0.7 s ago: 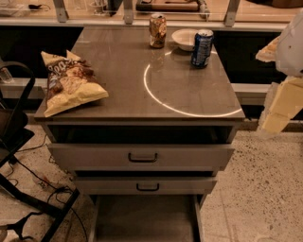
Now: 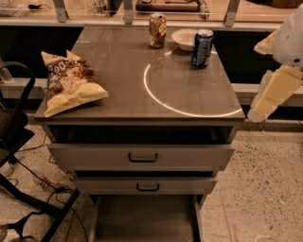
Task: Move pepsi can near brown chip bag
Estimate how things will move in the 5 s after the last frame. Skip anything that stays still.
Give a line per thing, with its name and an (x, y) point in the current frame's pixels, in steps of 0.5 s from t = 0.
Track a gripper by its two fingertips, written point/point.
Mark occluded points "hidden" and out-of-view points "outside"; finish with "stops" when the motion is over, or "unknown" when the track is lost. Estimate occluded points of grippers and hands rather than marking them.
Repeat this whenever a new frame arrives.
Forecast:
robot gripper: (252, 118)/(255, 49) (240, 96)/(267, 41) (232, 94)/(270, 47) (224, 94)/(267, 50) (214, 81)/(263, 34) (206, 69)/(253, 31) (198, 56)/(243, 29) (192, 46)/(235, 27) (189, 45)/(227, 28) (188, 45)/(218, 30) (192, 41)/(211, 31)

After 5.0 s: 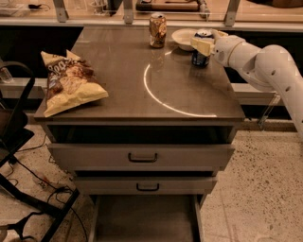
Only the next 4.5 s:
blue pepsi can: (203, 48) (201, 45) (200, 41) (200, 40) (186, 55) (167, 67) (153, 69) (143, 71) (140, 74) (138, 74)
robot gripper: (192, 41)/(211, 31) (191, 38)/(210, 28) (190, 35)/(208, 24) (188, 32)/(210, 21) (173, 47)/(195, 34) (154, 59)/(175, 45) (139, 63)/(159, 47) (128, 67)/(147, 50) (125, 69)/(143, 52) (124, 69)/(142, 52)

